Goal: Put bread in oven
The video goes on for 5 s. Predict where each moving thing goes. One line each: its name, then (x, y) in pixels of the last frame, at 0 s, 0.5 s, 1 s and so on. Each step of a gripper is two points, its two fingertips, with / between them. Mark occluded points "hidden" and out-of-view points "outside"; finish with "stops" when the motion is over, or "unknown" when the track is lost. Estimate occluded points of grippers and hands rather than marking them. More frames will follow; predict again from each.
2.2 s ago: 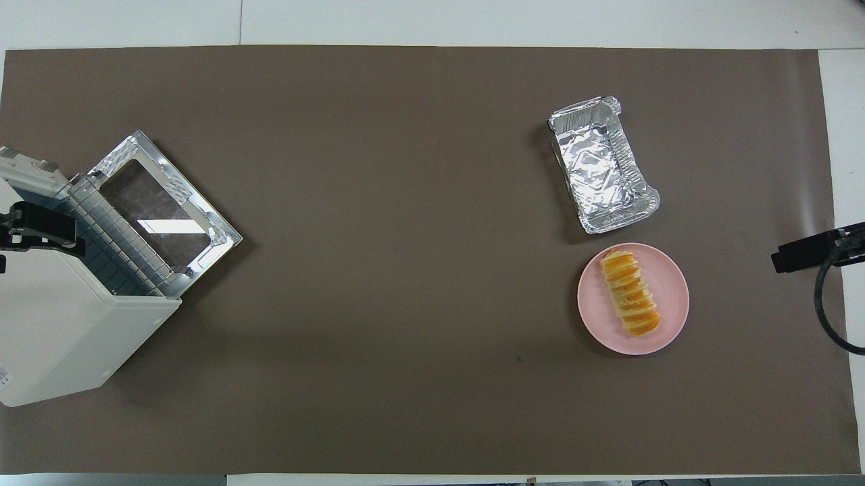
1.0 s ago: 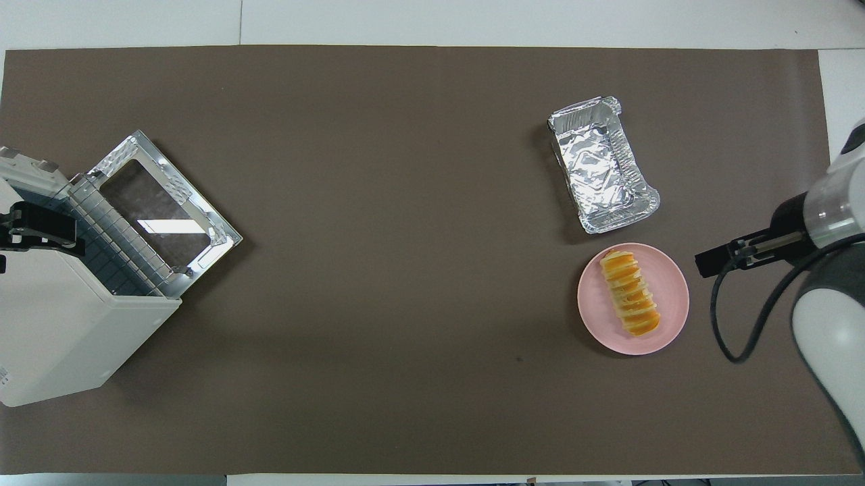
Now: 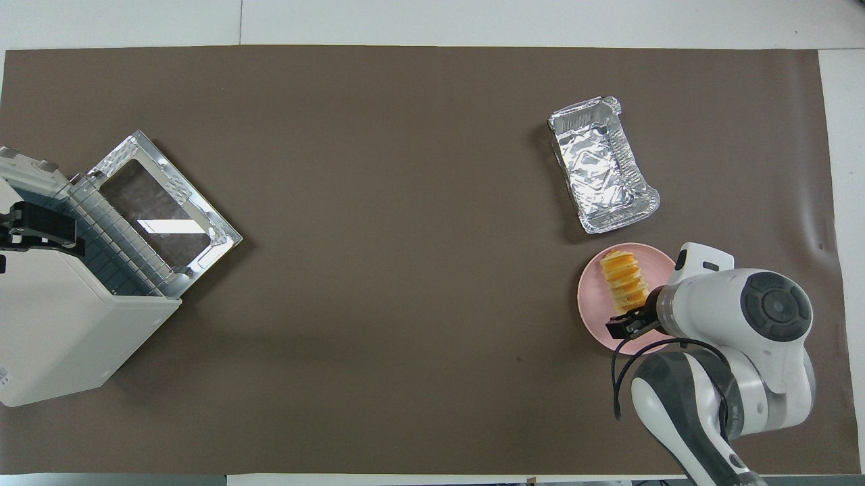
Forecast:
ridged golden bread: (630, 293) (630, 293) (631, 292) (640, 284) (648, 246) (647, 193) (600, 153) (592, 159) stops
robot's right gripper: (659, 299)/(616, 321) (663, 293)/(622, 315) (648, 299)/(629, 309) (644, 300)/(638, 302) (679, 269)/(673, 272) (655, 206)/(649, 210) (612, 164)/(606, 167) (601, 168)/(596, 171) (634, 162)/(599, 177) (671, 133)/(625, 154) (647, 142)/(620, 155)

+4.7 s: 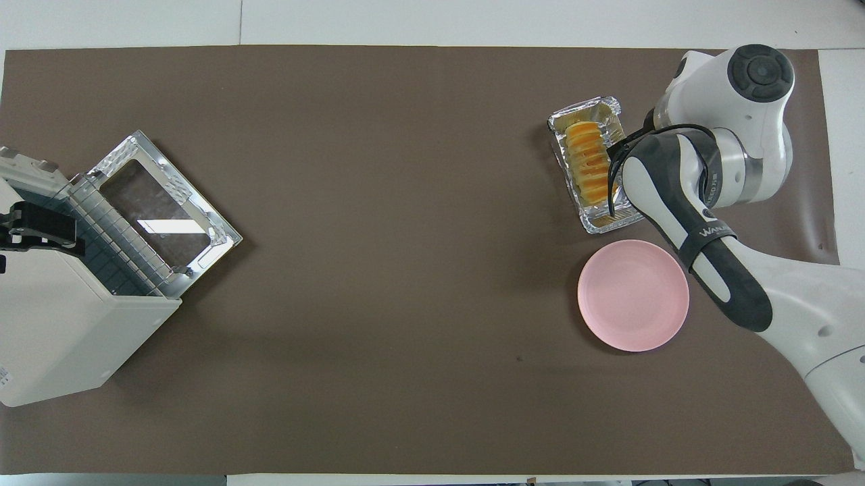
ridged golden bread: (589, 163) (596, 163) (600, 175) (521, 205) (415, 228) (402, 227) stops
aluminium foil tray: (603, 165) (611, 164) (607, 176) (523, 208) (415, 233) (402, 232) stops
robot's right gripper: (659, 133)/(618, 153) (640, 146)/(626, 153) (634, 161)/(633, 161) (564, 192)/(563, 192) (453, 228)/(452, 228) (437, 228)/(434, 228) (504, 217)/(457, 210) (697, 193)/(631, 198) (805, 203)/(734, 211) (811, 230)/(739, 239) (814, 231)/(742, 239)

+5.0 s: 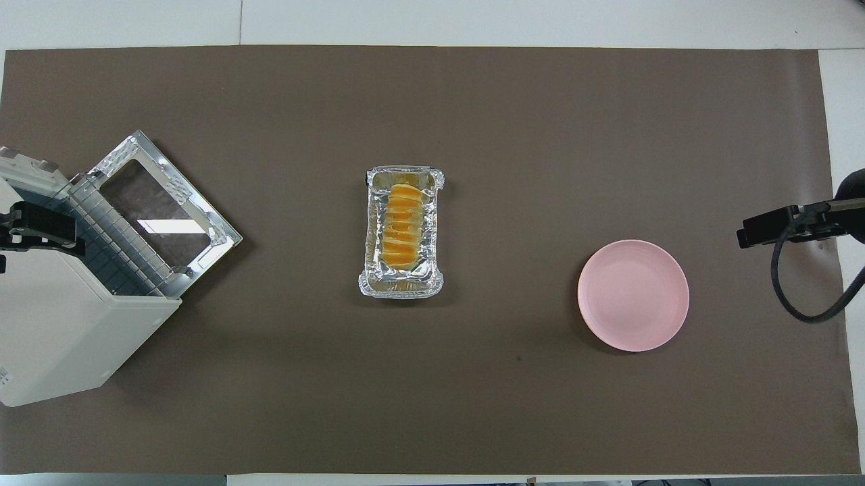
robot's left gripper: (76, 246)/(0, 262) (76, 246)/(0, 262) (76, 246)/(0, 262) (76, 246)/(0, 262) (76, 246)/(0, 262) (82, 242)/(7, 256) (265, 176)/(198, 182) (410, 200)/(356, 203) (462, 256)/(414, 257) (454, 248)/(427, 250) (432, 241)/(422, 243)

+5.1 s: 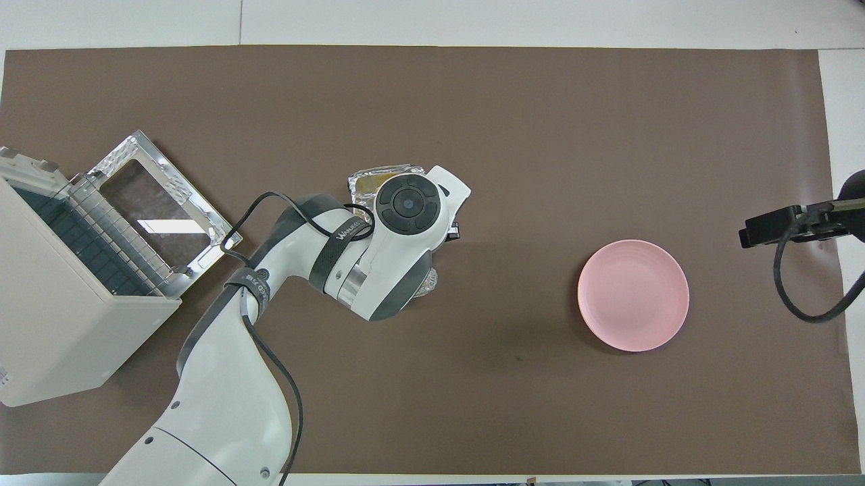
ridged golden bread: hidden (322, 209) (166, 198) (111, 222) (93, 235) (82, 242) (80, 243) (72, 250) (80, 238) stops
aluminium foil tray: (392, 232) (324, 214) (160, 199) (106, 222) (89, 233) (80, 239) (77, 240) (69, 246) (77, 235) stops
robot's left gripper: (424, 239)/(423, 240) (372, 214)/(372, 214) (203, 171)/(202, 172) (148, 196)/(148, 196) (132, 214)/(131, 215) (119, 223)/(118, 224) (108, 218)/(101, 222) (124, 197)/(77, 225) (136, 171)/(84, 195) (140, 181)/(78, 196) (18, 208)/outside

